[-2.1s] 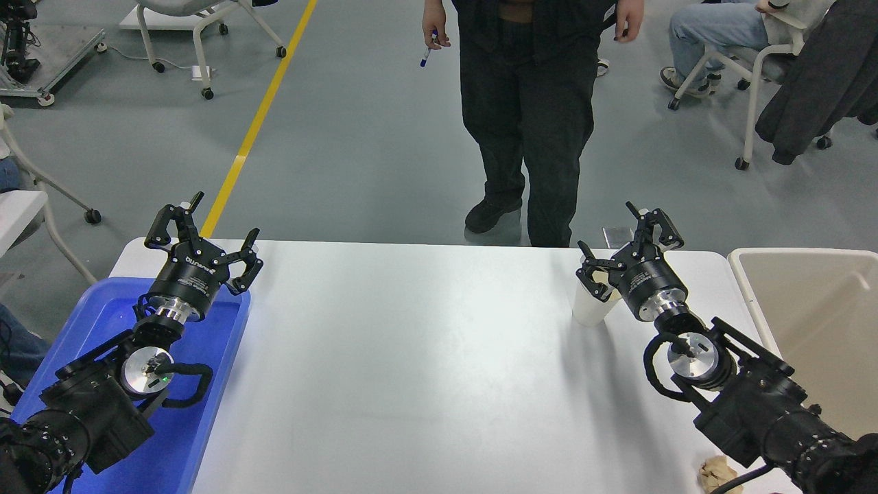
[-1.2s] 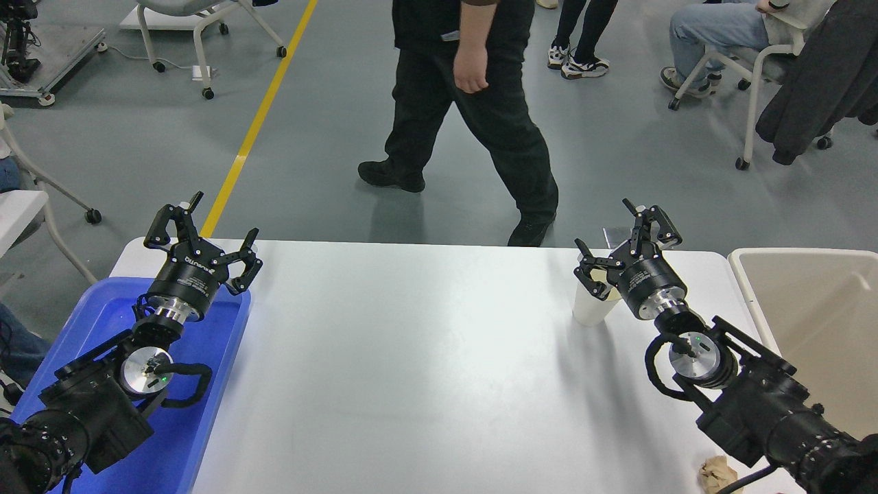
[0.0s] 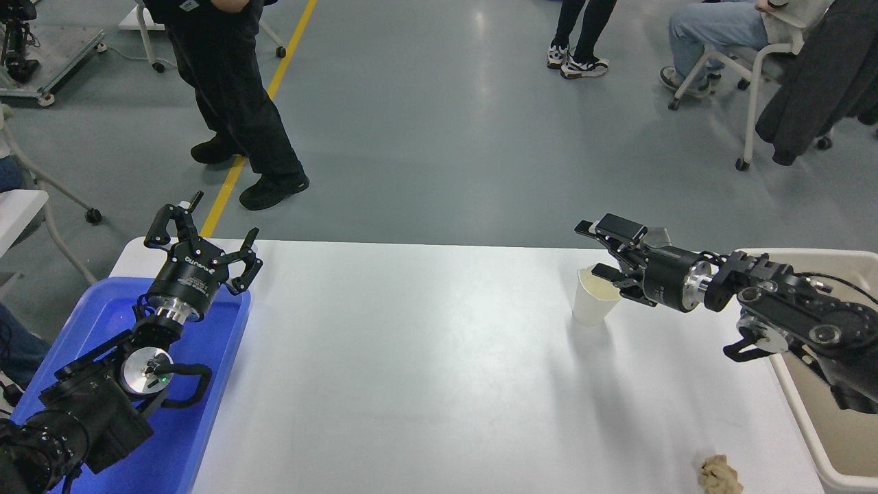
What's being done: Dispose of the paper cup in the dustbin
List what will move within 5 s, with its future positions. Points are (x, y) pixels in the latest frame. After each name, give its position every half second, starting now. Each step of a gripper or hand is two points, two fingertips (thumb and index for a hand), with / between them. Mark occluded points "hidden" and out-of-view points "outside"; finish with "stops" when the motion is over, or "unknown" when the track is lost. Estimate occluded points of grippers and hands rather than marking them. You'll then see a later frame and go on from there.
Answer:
white paper cup: (595, 296) (595, 296) (595, 296) (595, 296) (595, 295) (595, 295) (595, 295) (595, 295) (596, 295) (597, 296) (609, 271)
human hand on the left: outside outside outside (115, 7)/(101, 6) (114, 18)/(100, 16) (113, 19)/(101, 21) stops
robot's right gripper: (577, 217)/(588, 259) (584, 255)/(616, 275) (583, 276)/(622, 284) (584, 267)/(626, 272) (599, 268)/(643, 267) (585, 274)/(630, 273) (586, 281)/(627, 279) (594, 284)/(624, 282) (601, 283)/(614, 282) (604, 284)/(606, 284) (616, 268)/(616, 268)

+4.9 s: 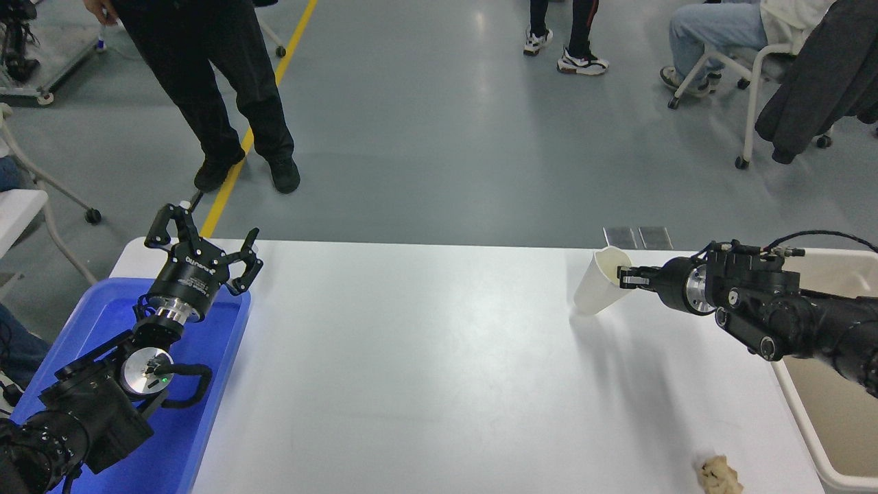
white paper cup: (602, 281) (639, 227) (728, 178) (851, 188) (877, 209) hidden hidden hidden hidden hidden hidden
robot's right gripper: (613, 275)/(613, 275) (654, 219)/(654, 219) (745, 167)/(745, 167) outside outside outside outside outside outside outside/(862, 298) (813, 163)/(782, 216)

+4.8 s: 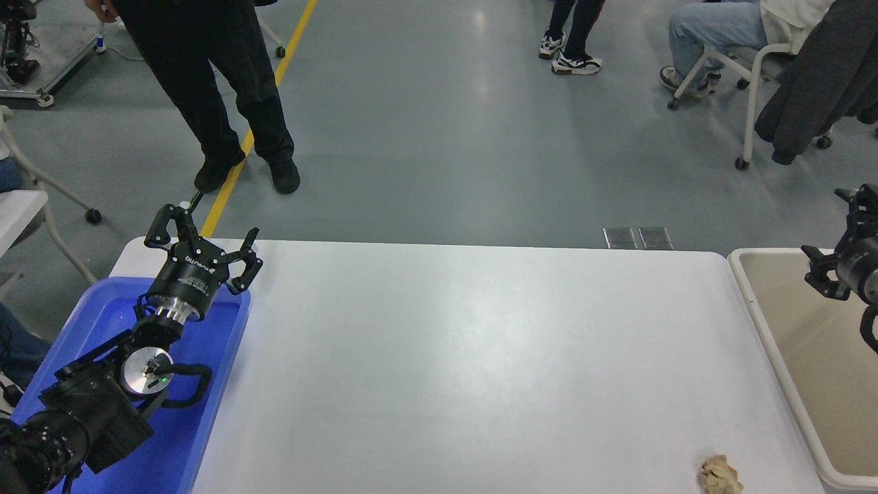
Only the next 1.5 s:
robot's right gripper: (850, 189)/(816, 241) (753, 156)/(723, 210) (669, 162)/(642, 217) (607, 157)/(581, 208)

